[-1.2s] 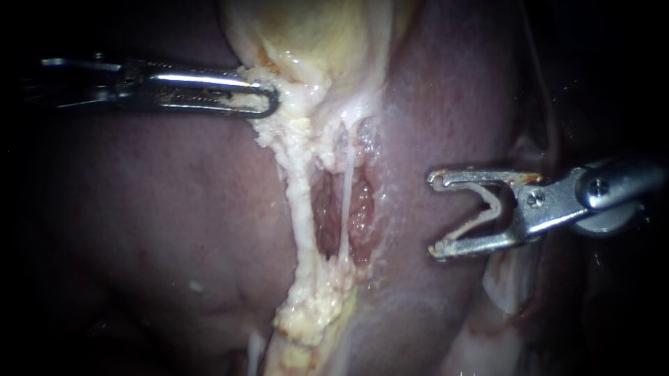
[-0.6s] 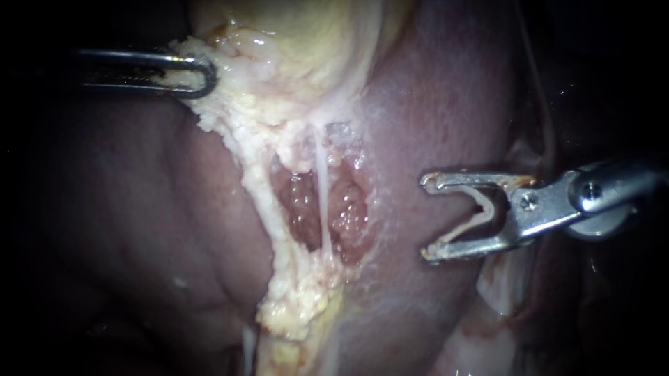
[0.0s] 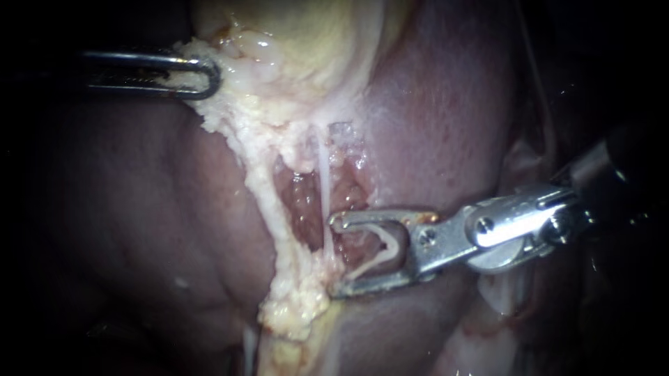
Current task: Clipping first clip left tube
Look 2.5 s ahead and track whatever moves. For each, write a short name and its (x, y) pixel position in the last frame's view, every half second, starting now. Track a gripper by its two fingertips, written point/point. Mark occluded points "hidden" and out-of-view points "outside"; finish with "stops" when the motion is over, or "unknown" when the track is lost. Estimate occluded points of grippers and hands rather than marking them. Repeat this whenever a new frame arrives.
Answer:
white plastic surgical clip: (370, 249) (321, 248) (296, 273) (280, 304) (274, 301) (272, 298)
right gripper: (331, 221)/(331, 290) (290, 222)/(284, 290) (261, 249)/(258, 316) (235, 284)/(244, 349) (233, 290)/(236, 328) (233, 295)/(232, 313)

